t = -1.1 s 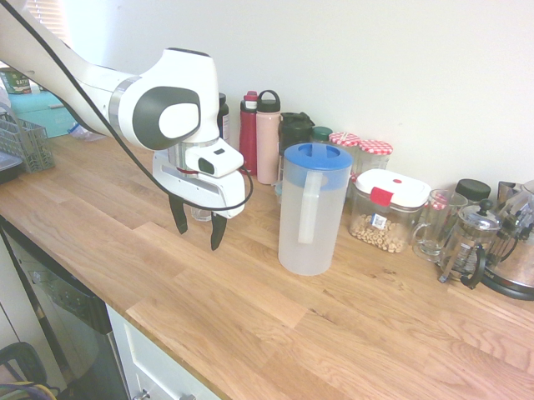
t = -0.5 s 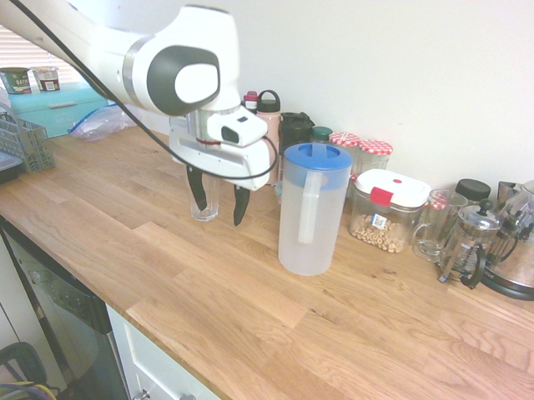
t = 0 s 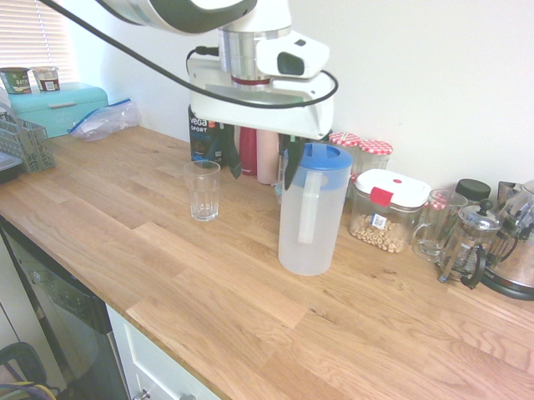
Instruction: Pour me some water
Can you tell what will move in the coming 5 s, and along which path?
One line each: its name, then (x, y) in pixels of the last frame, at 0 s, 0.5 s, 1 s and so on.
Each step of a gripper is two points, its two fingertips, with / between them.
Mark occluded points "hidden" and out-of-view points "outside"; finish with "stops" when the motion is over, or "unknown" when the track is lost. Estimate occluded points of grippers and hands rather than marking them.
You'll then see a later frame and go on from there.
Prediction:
translucent pitcher with blue lid: (313, 208) (313, 207) (314, 207) (316, 206) (317, 205) (316, 203) (305, 183) (269, 160) (238, 164) (226, 176) (225, 185)
gripper: (282, 187)/(237, 176) (337, 192)/(289, 183) (339, 209)/(294, 200) (336, 207)/(298, 200) (328, 204)/(304, 200) (318, 202)/(314, 202) (316, 179)/(312, 179) (273, 140)/(269, 141) (246, 139)/(242, 140) (236, 141)/(233, 143) (234, 146)/(230, 148)

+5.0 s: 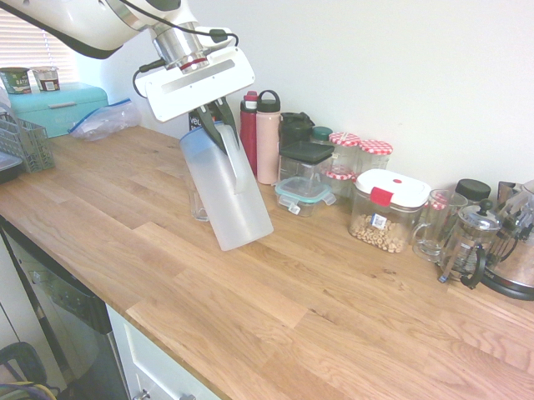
translucent pitcher with blue lid: (225, 185) (229, 193) (230, 193) (231, 192) (252, 189) (291, 185) (309, 188) (318, 196) (326, 203) (333, 212) (331, 212)
gripper: (234, 146)/(230, 148) (237, 149)/(234, 151) (237, 148)/(234, 149) (240, 146)/(237, 148) (246, 141)/(243, 143) (304, 141)/(300, 143) (341, 197)/(336, 197) (345, 185)/(341, 185) (337, 194)/(333, 194) (339, 209)/(335, 209) (338, 212)/(331, 212)

